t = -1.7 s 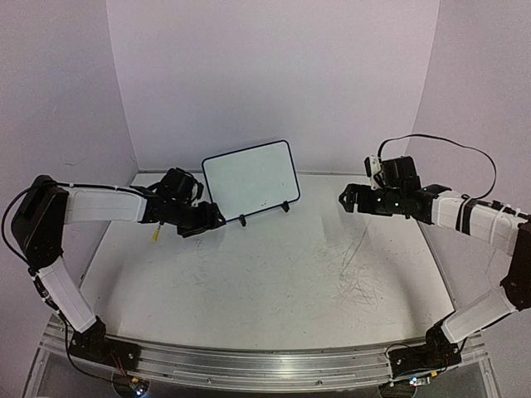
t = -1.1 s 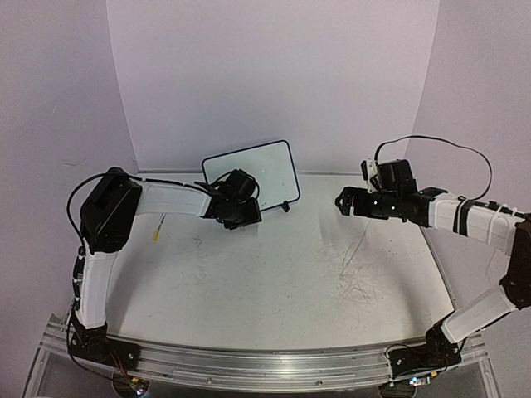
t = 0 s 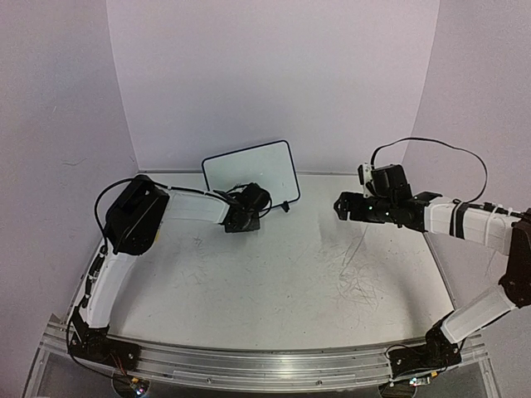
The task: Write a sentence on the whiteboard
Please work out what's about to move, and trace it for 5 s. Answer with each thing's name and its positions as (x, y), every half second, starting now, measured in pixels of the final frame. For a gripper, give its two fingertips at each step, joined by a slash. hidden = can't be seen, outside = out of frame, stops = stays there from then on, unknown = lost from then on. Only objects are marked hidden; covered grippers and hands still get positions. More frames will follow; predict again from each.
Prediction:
blue-framed whiteboard: (251, 182) (254, 182) (269, 196) (283, 208) (296, 219) (304, 234) (306, 245) stops
left gripper: (241, 226)/(247, 223) (241, 226)/(247, 223) (252, 240)/(258, 238) (262, 254)/(268, 253) (271, 267)/(276, 266) (276, 284)/(282, 282) (274, 298)/(290, 295) (238, 252)/(246, 247) (170, 194)/(163, 184) (156, 216)/(168, 212) (155, 222)/(163, 221)
right gripper: (335, 208)/(337, 203) (323, 223)/(325, 217) (308, 236)/(309, 229) (314, 249)/(316, 244) (326, 263)/(329, 259) (333, 278)/(336, 274) (335, 286)/(340, 279) (346, 259)/(348, 250) (347, 224)/(346, 214) (344, 221)/(343, 211) (342, 221)/(341, 212)

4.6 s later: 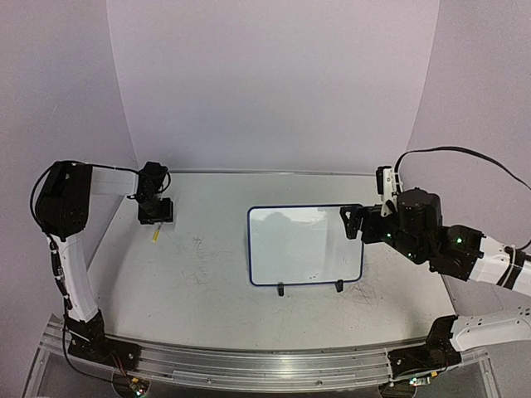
white marker pen: (160, 222) (159, 222) (163, 210) (236, 193) (271, 242) (271, 237) (272, 232) (277, 226) (326, 191) (330, 196) (324, 205)
yellow marker cap: (155, 235) (155, 235) (162, 226) (222, 219) (247, 263) (248, 257) (248, 250) (251, 244) (214, 221) hidden hidden
left gripper: (152, 221)/(169, 220) (157, 222)/(161, 221) (161, 212)/(166, 211) (237, 193)/(237, 189) (270, 245)/(270, 241) (264, 247)/(264, 243) (259, 250)/(257, 245) (259, 249)/(257, 245) (217, 229)/(215, 225) (191, 251)/(195, 249) (201, 230)/(202, 226)
right gripper: (344, 220)/(343, 211) (342, 221)/(341, 212) (334, 221)/(333, 212) (297, 209)/(297, 204) (285, 215)/(287, 209) (284, 217)/(285, 212) (283, 219)/(284, 215) (290, 216)/(290, 212) (343, 183)/(344, 179) (344, 189)/(345, 185) (338, 197)/(339, 193)

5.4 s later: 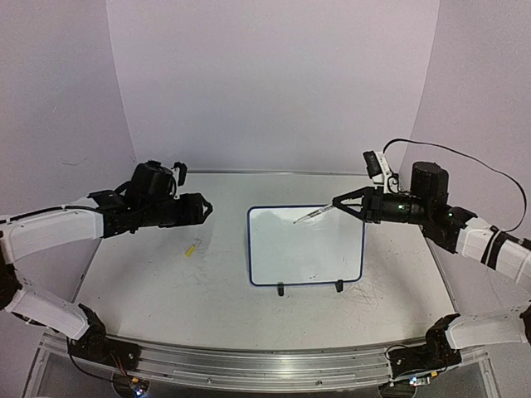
white marker pen: (319, 211) (292, 225) (284, 230) (285, 231) (283, 243) (281, 255) (280, 254) stops
left gripper: (211, 210)/(209, 205) (260, 238)/(259, 232) (274, 246)/(274, 240) (274, 245)/(274, 240) (271, 255)/(271, 250) (267, 265)/(268, 260) (267, 264)/(267, 260) stops
right gripper: (333, 204)/(334, 200) (306, 216)/(306, 212) (296, 221)/(297, 217) (298, 221)/(299, 217) (288, 240)/(289, 235) (278, 261)/(278, 255) (273, 254)/(273, 249) (273, 255)/(273, 251) (274, 259)/(274, 254) (273, 255)/(273, 250) (271, 253)/(272, 249)

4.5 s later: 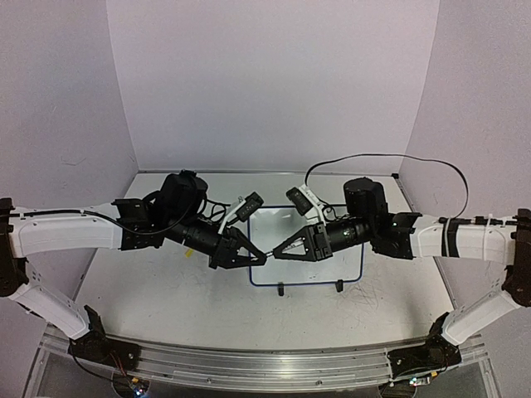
white marker pen: (279, 250) (279, 250) (280, 250) (330, 214) (328, 217) (326, 220) (322, 224) (315, 226) (301, 233) (285, 233) (282, 230)
left gripper: (265, 260)/(265, 255) (265, 261)/(265, 256) (266, 257)/(267, 250) (242, 222)/(242, 216) (244, 213)/(244, 208) (246, 207)/(245, 202) (248, 218)/(247, 213) (249, 220)/(249, 215) (250, 220)/(249, 216) (252, 224)/(251, 220) (255, 227)/(254, 223)
right gripper: (273, 255)/(273, 250) (271, 253)/(272, 249) (270, 253)/(270, 249) (323, 216)/(323, 212) (320, 218)/(321, 214) (317, 222)/(318, 217) (315, 225)/(315, 221) (307, 228)/(309, 224) (292, 234)/(295, 230) (278, 234)/(280, 230) (274, 231)/(277, 227)

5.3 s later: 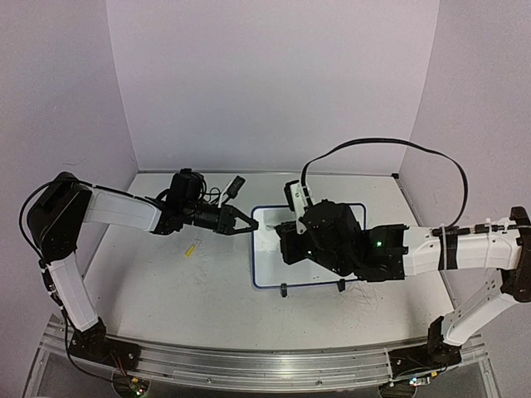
white marker pen: (282, 229) (282, 228) (277, 226) (274, 225) (273, 226) (272, 226) (277, 225) (280, 225) (279, 226) stops

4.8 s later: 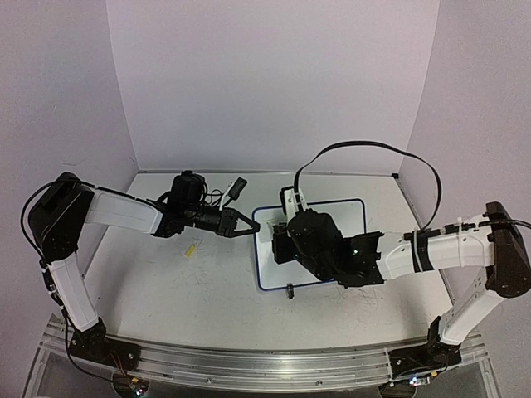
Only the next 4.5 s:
white marker pen: (278, 228) (278, 232) (280, 240) (291, 231) (289, 232) (288, 233) (287, 237) (291, 238) (291, 236) (287, 232)
right gripper: (272, 228)/(275, 225) (272, 232)/(275, 229) (273, 240)/(276, 237) (285, 231)/(288, 227) (282, 232)/(286, 229) (281, 233)/(285, 230) (281, 237)/(285, 233) (285, 239)/(289, 235) (285, 236)/(289, 232) (281, 232)/(284, 228)

